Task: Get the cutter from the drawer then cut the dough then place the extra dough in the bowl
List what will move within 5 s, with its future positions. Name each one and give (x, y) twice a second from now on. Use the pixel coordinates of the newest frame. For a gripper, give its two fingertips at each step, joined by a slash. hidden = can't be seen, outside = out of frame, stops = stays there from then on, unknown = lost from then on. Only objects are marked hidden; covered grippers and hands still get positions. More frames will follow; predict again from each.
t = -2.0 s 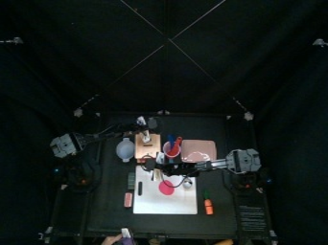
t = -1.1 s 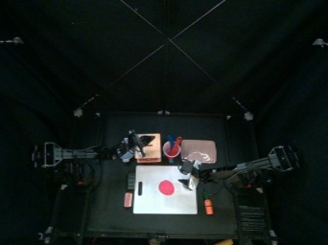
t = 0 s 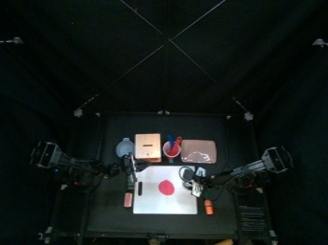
round metal cutter: (188, 184) (187, 183) (175, 184) (170, 186) (167, 185) stops
right gripper: (185, 189)/(187, 177) (184, 186)/(187, 180) (174, 187)/(175, 181) (169, 190)/(170, 183) (166, 189)/(168, 182) stops

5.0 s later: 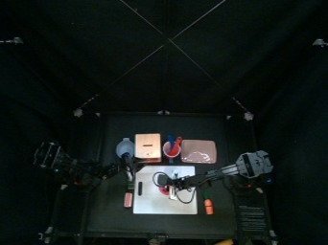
left gripper: (148, 164)/(148, 161) (148, 164)/(148, 161) (149, 164)/(149, 161) (155, 171)/(155, 167) (162, 184)/(162, 178) (160, 192)/(161, 182) (161, 192)/(162, 182) (162, 191)/(162, 184) stops
right gripper: (165, 190)/(166, 184) (165, 192)/(166, 182) (168, 192)/(168, 180) (174, 190)/(172, 179) (174, 190)/(172, 179) (173, 192)/(172, 181) (171, 194)/(170, 182) (171, 191)/(171, 184) stops

